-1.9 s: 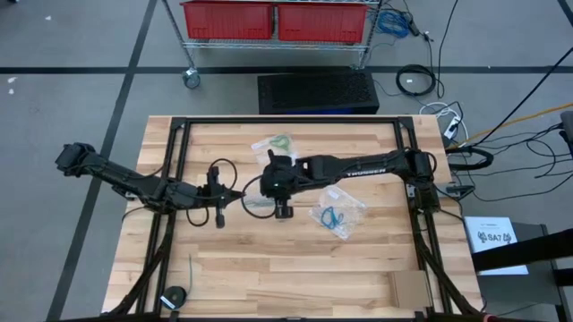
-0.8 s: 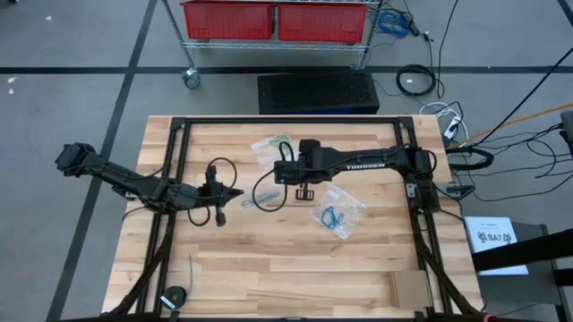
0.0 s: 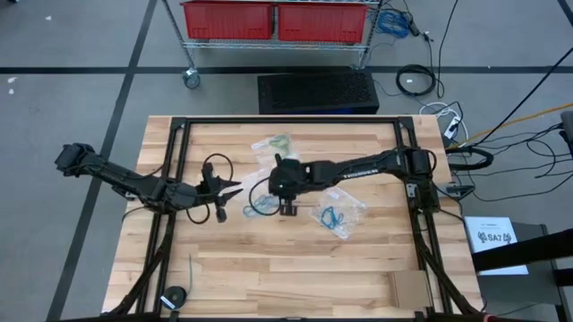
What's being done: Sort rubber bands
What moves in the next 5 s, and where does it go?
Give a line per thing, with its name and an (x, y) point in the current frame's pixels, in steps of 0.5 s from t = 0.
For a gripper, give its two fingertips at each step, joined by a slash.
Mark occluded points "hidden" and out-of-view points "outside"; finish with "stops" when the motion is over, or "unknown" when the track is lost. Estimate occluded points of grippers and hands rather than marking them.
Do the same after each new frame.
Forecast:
clear bag of teal rubber bands: (255, 193) (256, 192) (266, 209) (272, 218) (272, 218) (272, 218) (272, 218) (272, 218) (275, 216) (289, 207) (289, 207)
robot's right gripper: (278, 189)/(278, 189) (275, 196)/(275, 196) (286, 224)/(286, 224) (331, 203)/(331, 203) (337, 196)/(337, 196) (304, 196)/(304, 196) (289, 207)/(289, 207) (297, 204)/(297, 204) (293, 207)/(293, 207) (305, 198)/(305, 198) (332, 211)/(332, 211)

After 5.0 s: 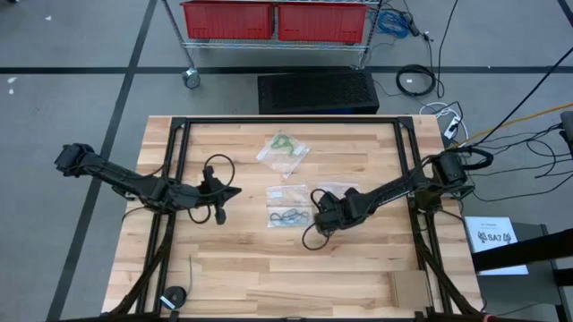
clear bag of green rubber bands: (283, 154) (283, 154) (283, 154) (283, 154) (283, 154) (283, 154) (282, 157) (281, 161) (279, 165) (275, 164) (273, 164)
robot's left gripper: (241, 190)/(241, 190) (240, 181)/(240, 181) (248, 164)/(248, 164) (248, 154)/(248, 154) (259, 154)/(259, 154) (258, 162)/(258, 163) (255, 163)/(255, 163) (267, 158)/(267, 158) (263, 154)/(263, 154) (263, 153)/(263, 153) (261, 150)/(261, 150)
robot's right gripper: (332, 211)/(332, 211) (332, 201)/(332, 201) (314, 162)/(314, 162) (305, 155)/(305, 155) (309, 163)/(309, 163) (309, 170)/(309, 170) (310, 170)/(310, 170) (304, 171)/(305, 171) (296, 175)/(303, 172) (293, 175)/(300, 172) (290, 179)/(297, 177)

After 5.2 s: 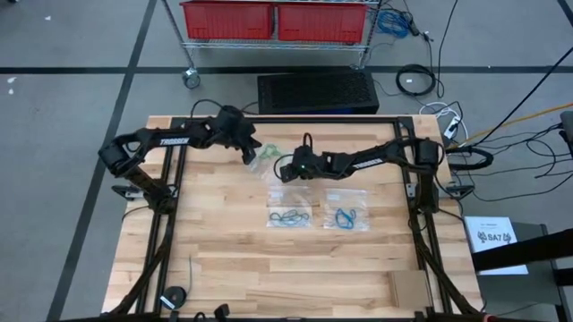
clear bag of green rubber bands: (271, 164) (271, 162) (275, 160) (279, 158) (281, 161) (283, 165) (284, 167) (283, 168) (282, 169) (277, 169) (267, 168)
robot's left gripper: (260, 146)/(260, 146) (259, 145)/(259, 145) (261, 145)/(261, 145) (265, 143)/(265, 144) (274, 144)/(273, 151) (278, 153)/(276, 161) (278, 157)/(277, 157) (279, 161)/(279, 161) (279, 163)/(279, 163) (279, 161)/(279, 161) (273, 154)/(273, 154)
robot's right gripper: (284, 170)/(291, 169) (280, 165)/(286, 164) (285, 158)/(286, 158) (288, 148)/(288, 148) (291, 157)/(291, 157) (291, 162)/(291, 162) (290, 163)/(290, 163) (282, 164)/(285, 156) (280, 159)/(282, 154) (281, 158)/(281, 157) (286, 163)/(286, 162)

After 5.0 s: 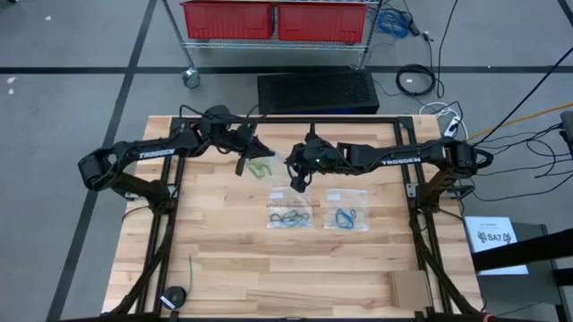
clear bag of green rubber bands: (268, 168) (264, 167) (259, 175) (251, 189) (244, 199) (241, 208) (234, 216) (237, 219) (238, 220) (240, 218) (237, 200)
robot's left gripper: (273, 154)/(273, 154) (267, 150)/(267, 150) (263, 162)/(263, 162) (248, 181)/(248, 181) (234, 187)/(234, 187) (232, 201)/(232, 201) (227, 195)/(227, 195) (227, 187)/(230, 193) (239, 201)/(240, 204) (245, 203)/(245, 203) (235, 185)/(235, 185)
robot's right gripper: (286, 162)/(286, 162) (292, 169)/(293, 168) (294, 170)/(296, 164) (299, 169)/(302, 161) stops

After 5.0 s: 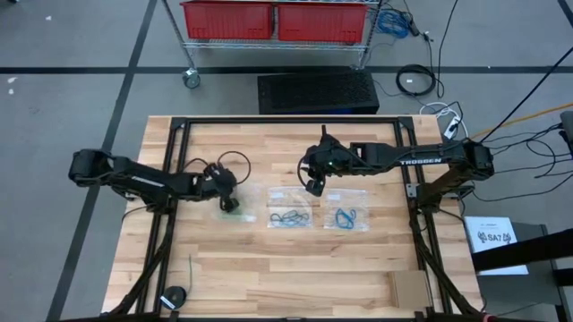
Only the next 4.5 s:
robot's left gripper: (235, 185)/(235, 185) (237, 172)/(237, 172) (247, 151)/(247, 151) (213, 146)/(213, 146) (218, 152)/(218, 152) (226, 165)/(226, 166) (220, 156)/(220, 157) stops
robot's right gripper: (301, 168)/(303, 163) (315, 167)/(315, 167) (338, 160)/(338, 160) (363, 154)/(363, 154) (360, 158)/(360, 158) (357, 165)/(357, 165) (361, 162)/(361, 162) stops

